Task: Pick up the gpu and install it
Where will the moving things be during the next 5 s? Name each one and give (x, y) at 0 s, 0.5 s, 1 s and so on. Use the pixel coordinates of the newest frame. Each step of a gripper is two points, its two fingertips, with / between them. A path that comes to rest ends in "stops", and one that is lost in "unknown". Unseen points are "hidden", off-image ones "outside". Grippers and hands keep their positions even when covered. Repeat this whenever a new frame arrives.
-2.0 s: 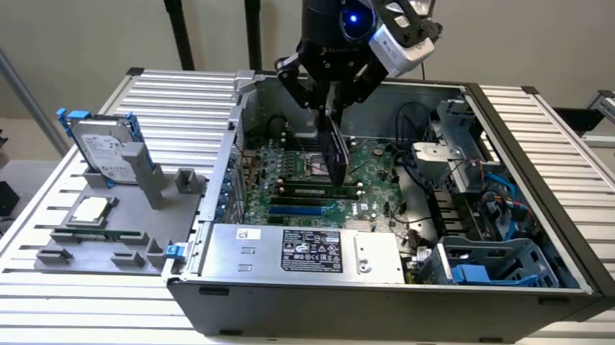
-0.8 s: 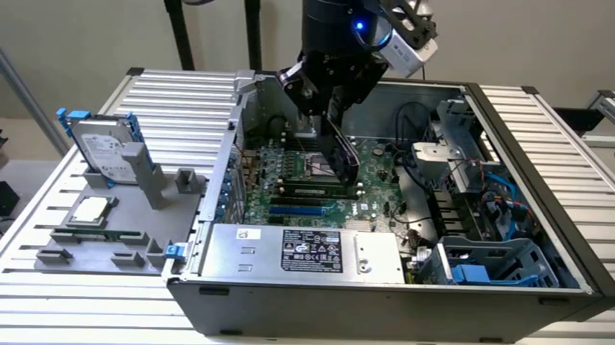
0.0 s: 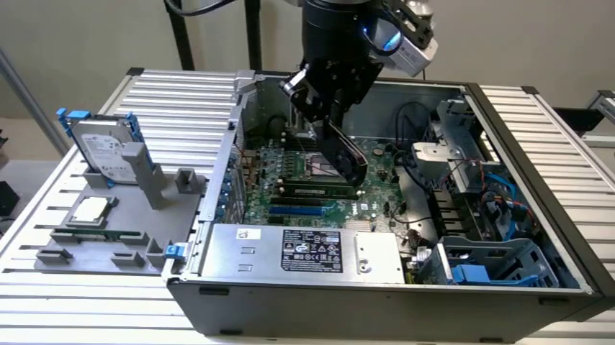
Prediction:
black graphics card: (332, 144) (330, 144) (330, 145) (328, 145) (327, 146) (325, 148) (323, 150) (322, 153) (320, 156) (319, 159) (317, 162)
gripper: (329, 133)/(329, 133) (328, 135)/(328, 135) (328, 136)/(328, 136) (327, 138)/(327, 138) (327, 141)/(327, 141) (326, 143)/(326, 143) (325, 147)/(325, 147) (324, 150)/(324, 150) (323, 153)/(323, 153) (322, 157)/(322, 157) (321, 161)/(321, 161)

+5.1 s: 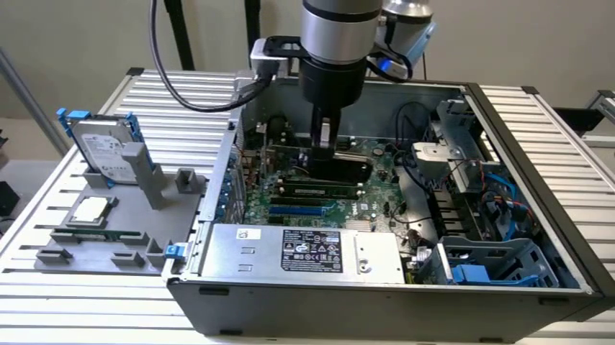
black graphics card: (317, 163) (315, 170) (314, 177) (310, 183) (301, 188) (296, 190) (294, 192) stops
gripper: (321, 161)/(321, 161) (319, 166)/(319, 166) (318, 173)/(318, 173) (313, 180)/(313, 180) (302, 185)/(302, 185) (301, 189)/(301, 189) (298, 190)/(298, 190) stops

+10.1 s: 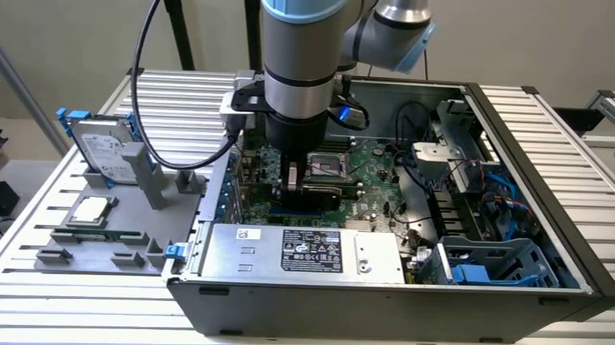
gripper: (293, 195)/(293, 195) (292, 195)/(292, 195) (292, 196)/(292, 196) (292, 196)/(292, 196) (292, 197)/(292, 197) (292, 197)/(292, 197) (292, 196)/(292, 196) (292, 196)/(292, 196) (292, 198)/(292, 198) (292, 199)/(292, 199) (293, 173)/(290, 216)

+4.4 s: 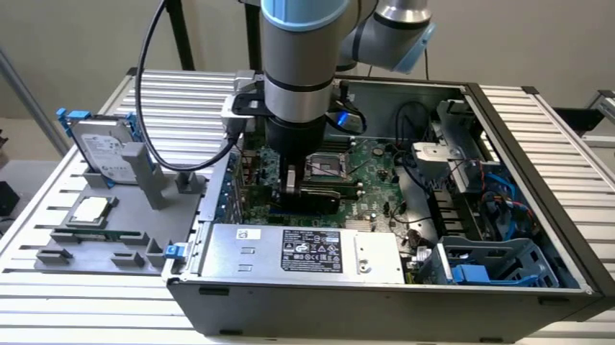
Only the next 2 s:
gripper: (292, 199)/(292, 199) (293, 173)/(290, 216) (293, 166)/(291, 209) (293, 167)/(291, 193) (292, 181)/(292, 181)

